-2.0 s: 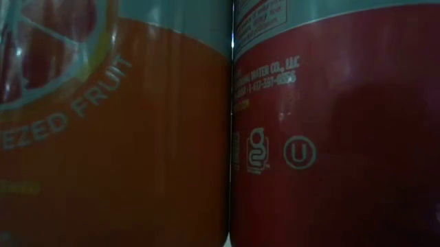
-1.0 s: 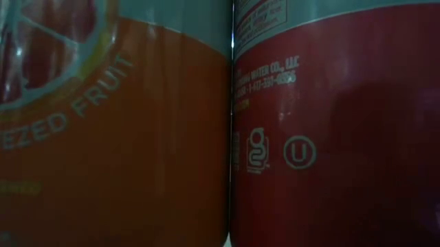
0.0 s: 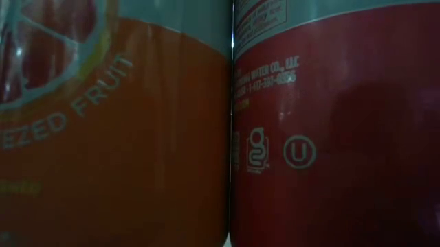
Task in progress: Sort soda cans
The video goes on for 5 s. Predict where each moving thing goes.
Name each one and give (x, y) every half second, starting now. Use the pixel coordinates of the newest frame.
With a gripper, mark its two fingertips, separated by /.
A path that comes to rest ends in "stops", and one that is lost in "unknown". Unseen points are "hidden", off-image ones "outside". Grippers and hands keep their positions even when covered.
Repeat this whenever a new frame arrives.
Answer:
red and white soda can: (335, 123) (335, 123) (334, 123) (343, 115) (367, 72) (384, 47) hidden hidden hidden hidden hidden
robot gripper: outside outside outside outside (301, 45)/(430, 37) (338, 31)/(427, 26) outside outside outside outside outside

